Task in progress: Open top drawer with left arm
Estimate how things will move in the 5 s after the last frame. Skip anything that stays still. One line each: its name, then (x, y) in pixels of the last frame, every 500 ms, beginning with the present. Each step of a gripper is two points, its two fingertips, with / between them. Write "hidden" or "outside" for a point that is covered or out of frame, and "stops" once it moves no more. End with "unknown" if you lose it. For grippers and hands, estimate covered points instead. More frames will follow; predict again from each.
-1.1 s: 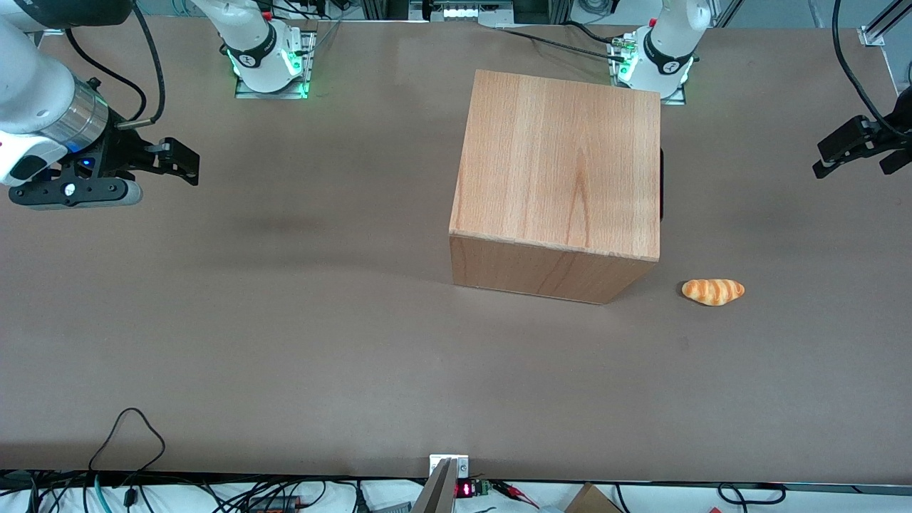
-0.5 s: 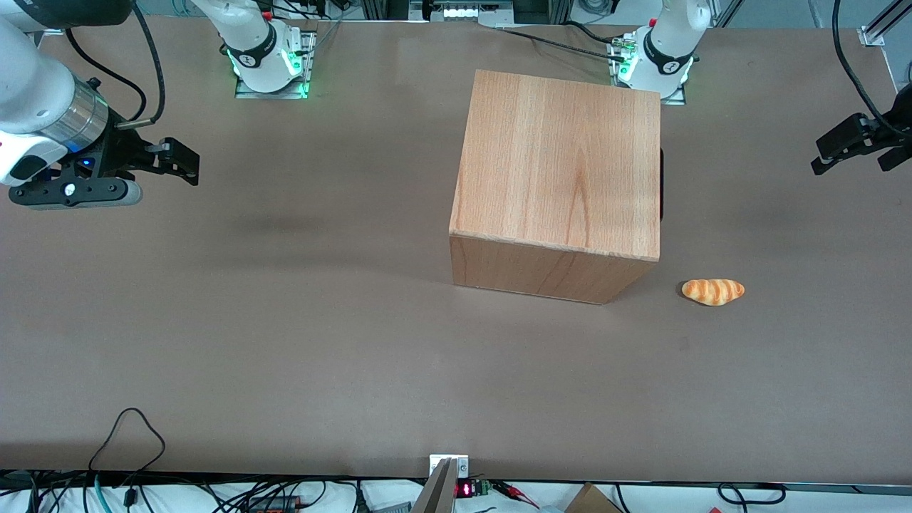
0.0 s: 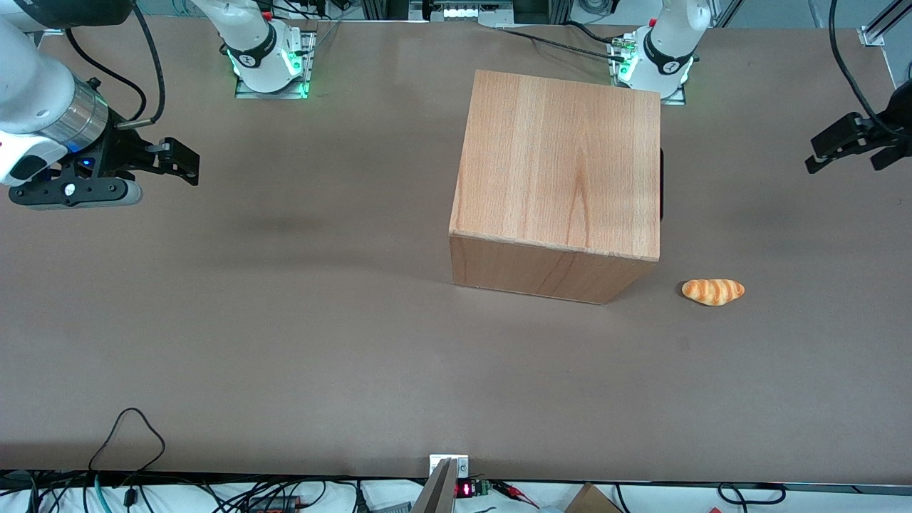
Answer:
wooden top drawer with black handle: (581, 190) (581, 190) (581, 190) (581, 190) (581, 190) (581, 190) (595, 190) (617, 193) (655, 197) (684, 200) (691, 200)
right gripper: (812, 143)/(808, 168) (760, 151)/(754, 172) (710, 167)/(704, 184) (679, 177)/(674, 192) (668, 180)/(663, 194) (661, 181)/(657, 195) (672, 188)/(667, 201) (693, 194)/(689, 207) (732, 201)/(728, 211) (766, 205)/(762, 215) (798, 199)/(790, 212)

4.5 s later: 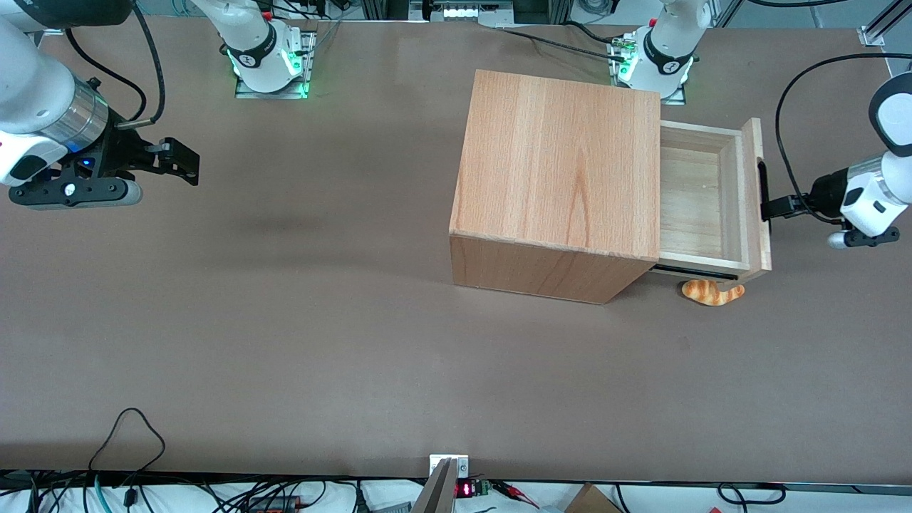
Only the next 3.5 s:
wooden top drawer with black handle: (684, 200) (690, 200) (696, 200) stops
right gripper: (764, 205)/(760, 215) (795, 200)/(788, 212) (827, 194)/(817, 209) (859, 188)/(846, 205) (827, 187)/(819, 209) (811, 177)/(806, 202) (816, 159)/(812, 185) (814, 154)/(809, 180)

